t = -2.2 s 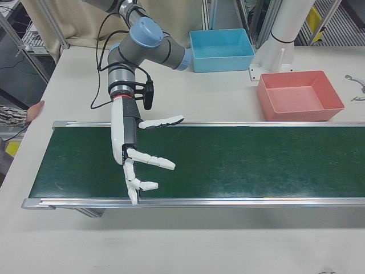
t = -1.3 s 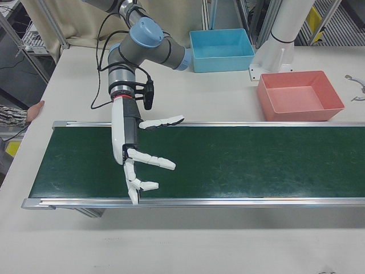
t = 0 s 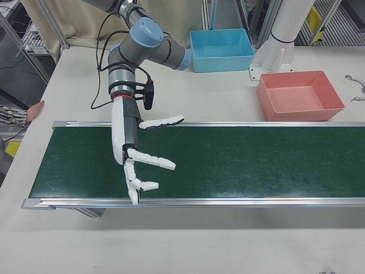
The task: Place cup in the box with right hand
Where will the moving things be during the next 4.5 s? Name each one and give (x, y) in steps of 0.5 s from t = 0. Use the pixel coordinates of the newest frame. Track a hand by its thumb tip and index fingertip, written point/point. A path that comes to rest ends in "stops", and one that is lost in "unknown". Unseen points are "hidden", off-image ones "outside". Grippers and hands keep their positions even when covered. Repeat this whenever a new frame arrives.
robot hand: (184, 118)/(175, 167) (184, 118)/(175, 167) (183, 117)/(174, 168) (182, 115)/(169, 170) (182, 112)/(164, 173) (182, 113)/(164, 174) (182, 114)/(165, 175) (182, 115)/(166, 176) (183, 114)/(170, 172) (184, 113)/(175, 169)

